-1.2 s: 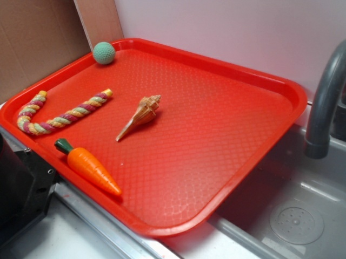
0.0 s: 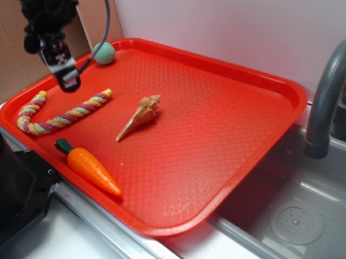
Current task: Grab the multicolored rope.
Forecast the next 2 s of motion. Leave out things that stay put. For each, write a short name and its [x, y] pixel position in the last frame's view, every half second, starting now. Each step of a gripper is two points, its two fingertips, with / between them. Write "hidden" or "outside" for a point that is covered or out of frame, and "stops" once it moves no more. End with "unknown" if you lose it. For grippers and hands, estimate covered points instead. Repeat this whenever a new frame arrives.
multicolored rope: [59, 116] [59, 116] [59, 116] [57, 97] [49, 57]
robot's right gripper: [57, 66]/[75, 84] [66, 96]/[79, 114] [79, 112]/[88, 124] [70, 105]/[77, 112] [64, 30]/[78, 34]

